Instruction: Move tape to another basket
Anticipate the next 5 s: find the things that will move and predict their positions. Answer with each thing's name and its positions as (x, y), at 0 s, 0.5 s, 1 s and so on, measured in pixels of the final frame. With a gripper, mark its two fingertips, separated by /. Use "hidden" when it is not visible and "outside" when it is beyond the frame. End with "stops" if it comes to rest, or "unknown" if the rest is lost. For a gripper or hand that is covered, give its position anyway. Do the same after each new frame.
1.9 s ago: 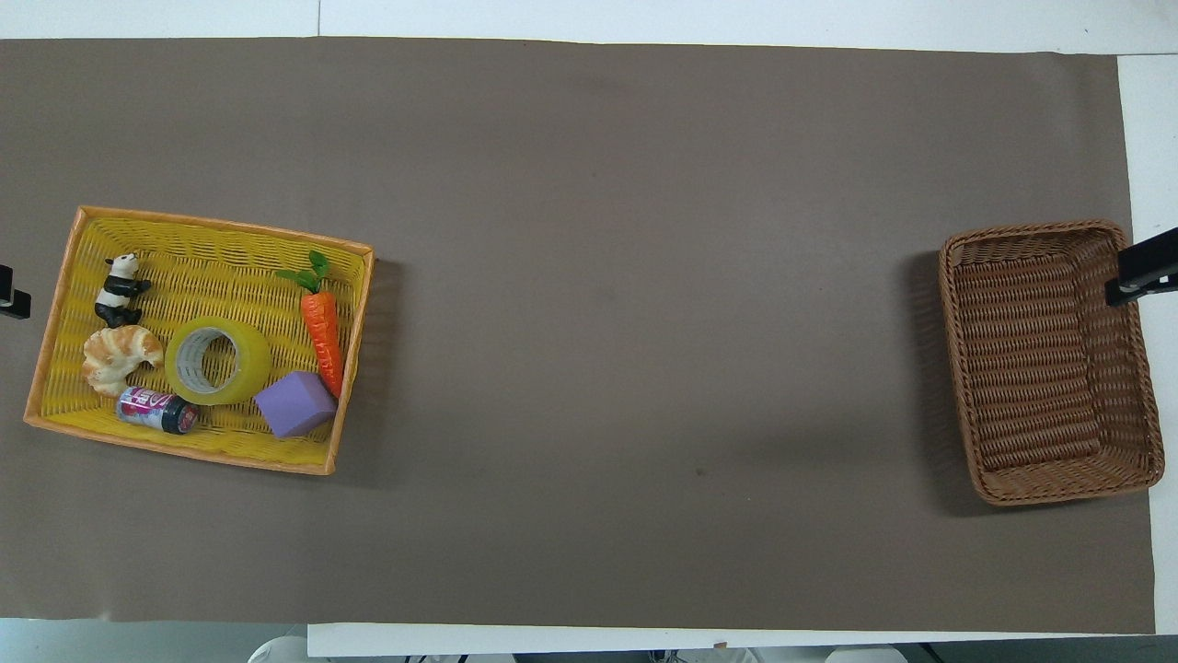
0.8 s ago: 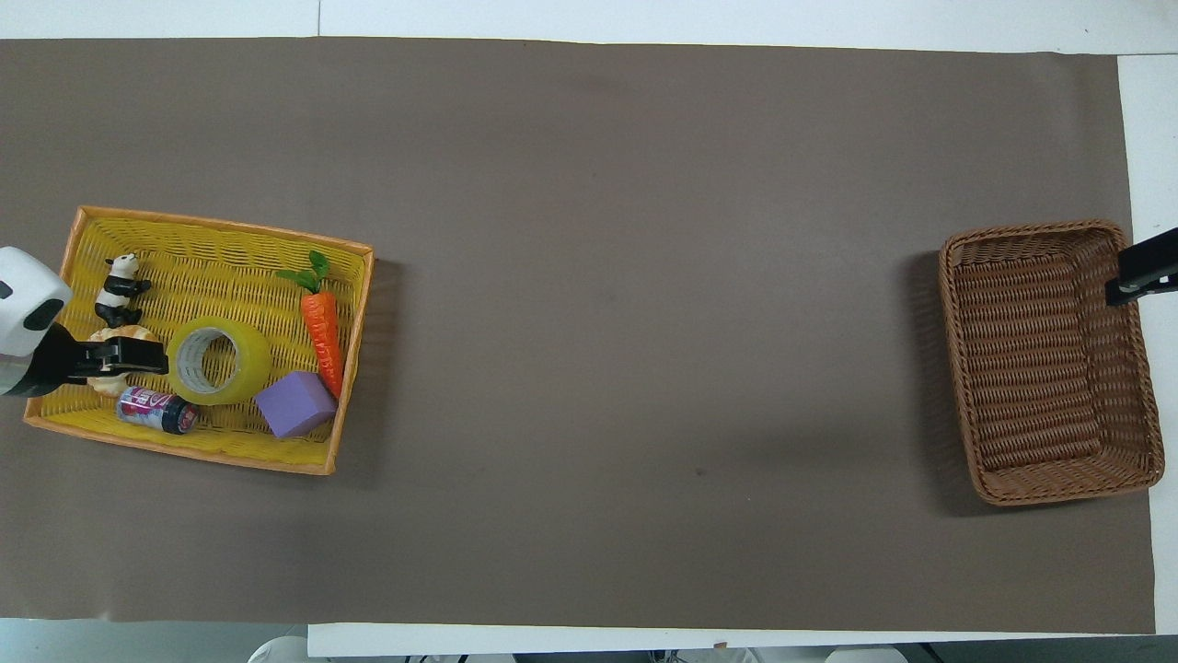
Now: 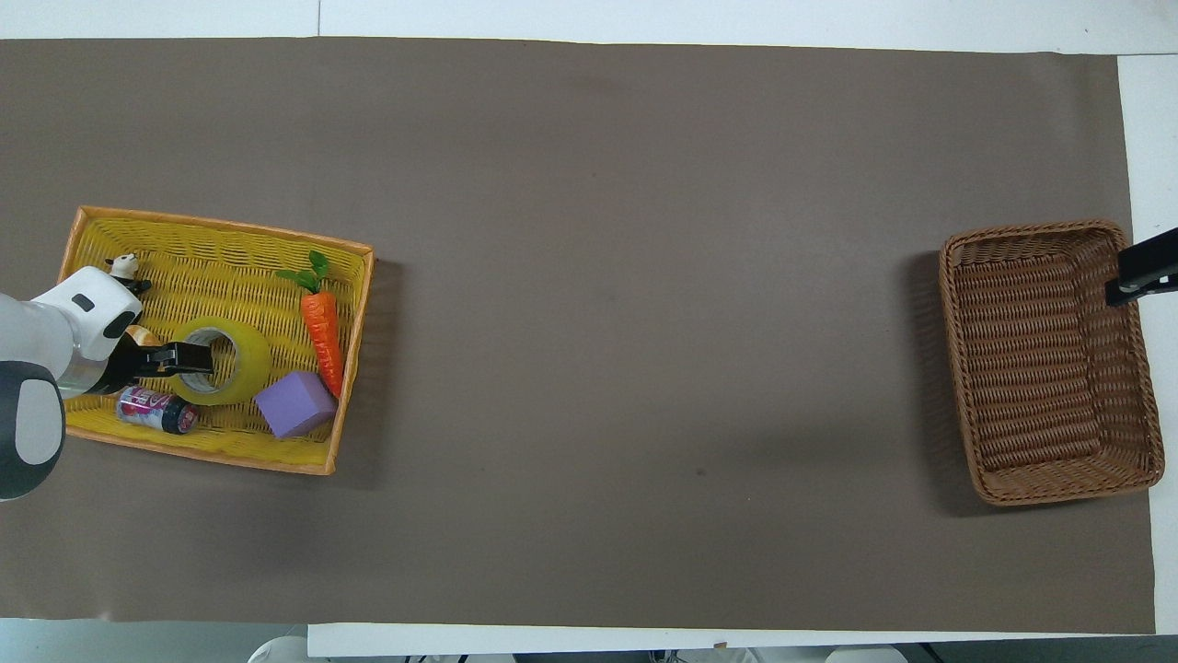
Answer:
yellow tape roll: (217, 361) (217, 361) (217, 361) (217, 362) (212, 324) (299, 290) (455, 291) (524, 305) (551, 295) stops
robot's left gripper: (203, 363)/(134, 373) (207, 366)/(140, 377) (224, 364)/(161, 370) (201, 364)/(184, 365) (177, 341)/(160, 342) (281, 300)/(265, 305) (443, 305)/(426, 310) (501, 319)/(484, 323) (528, 310)/(511, 316) stops
robot's right gripper: outside/(1115, 295) outside/(1115, 295) outside/(1115, 295) outside/(1115, 295) outside/(1115, 295) outside/(1115, 295) outside/(1114, 295) (1092, 285)/(1020, 279) (799, 273)/(749, 264) (646, 310)/(594, 299) (619, 323)/(569, 309)

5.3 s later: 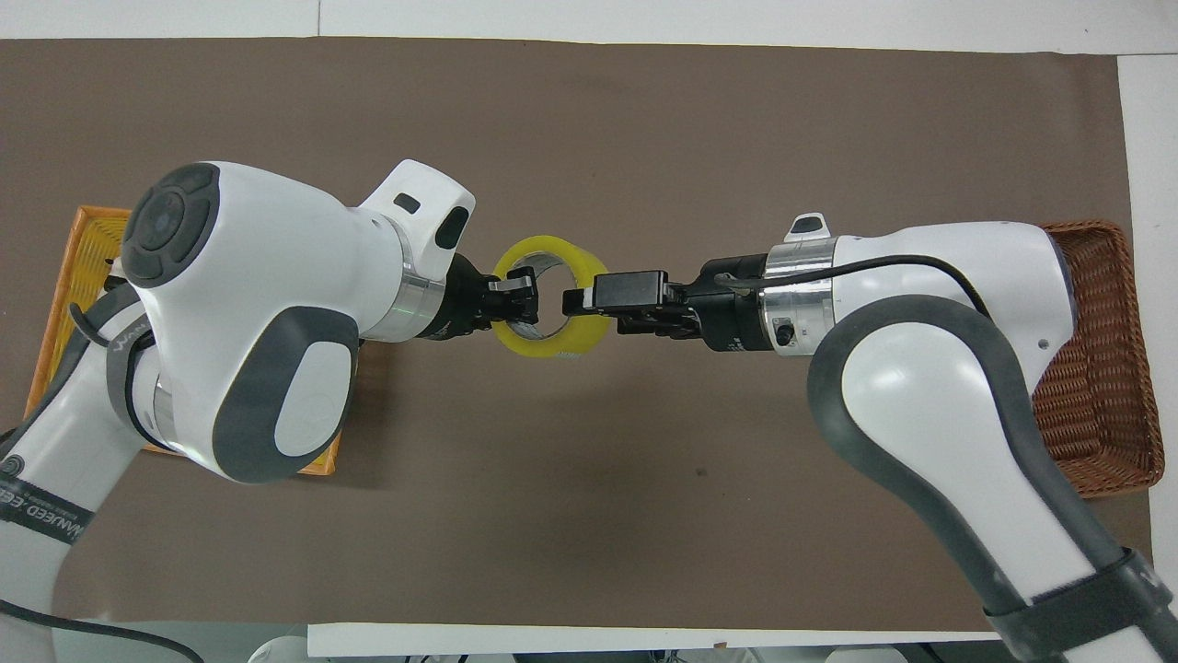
yellow tape roll: (552, 295) (550, 297) (548, 299) (546, 302) (544, 303) (549, 303) (576, 293) (734, 272) (985, 337) (1060, 376) (1053, 385)
robot's left gripper: (529, 312)/(512, 317) (528, 313)/(511, 319) (528, 315)/(511, 321) (527, 318)/(510, 323) (524, 319)/(507, 325) (529, 320)/(507, 327) (496, 281)/(423, 312) (231, 258)/(152, 291) (65, 275)/outside (64, 276)/outside (104, 293)/(4, 301)
robot's right gripper: (621, 320)/(572, 303) (619, 312)/(574, 294) (612, 317)/(566, 299) (607, 316)/(565, 300) (598, 316)/(569, 306) (604, 317)/(575, 306) (622, 307)/(595, 296) (780, 281)/(763, 268) (1065, 341)/(1058, 337) (1087, 389)/(1082, 392) (1102, 371)/(1087, 383)

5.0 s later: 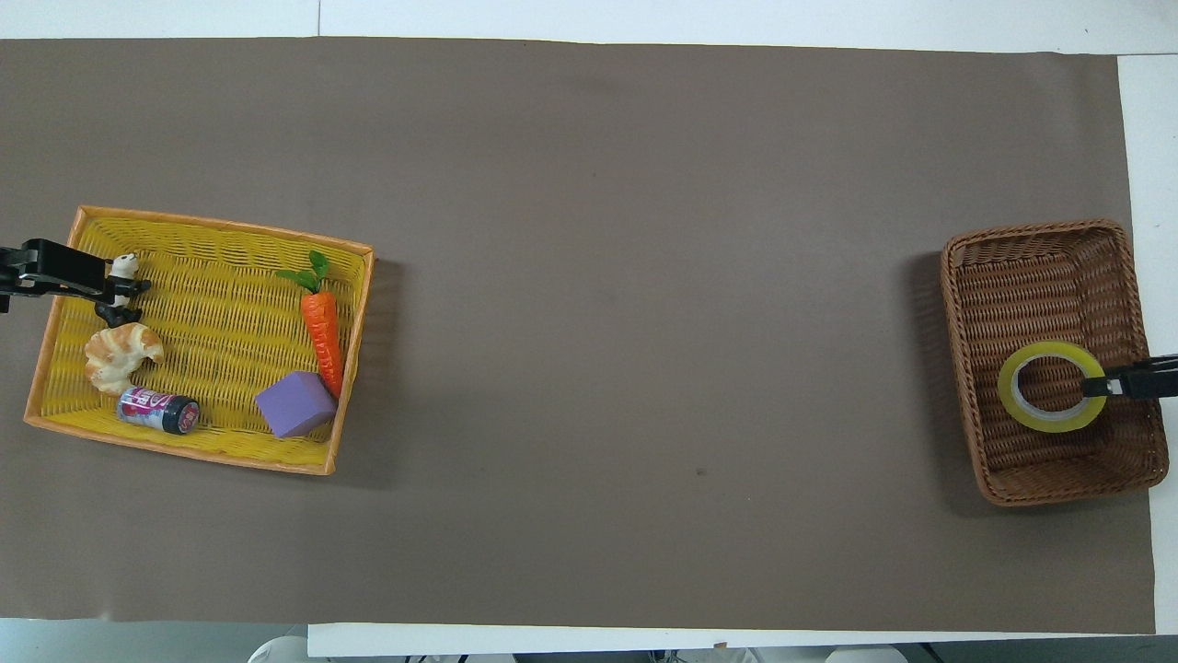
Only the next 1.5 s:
robot's left gripper: (103, 293)/(3, 301) (97, 293)/outside (96, 292)/outside (36, 251)/outside
robot's right gripper: (1098, 374)/(1085, 385) (1167, 284)/(1113, 316) outside/(1090, 310) outside/(1078, 268)

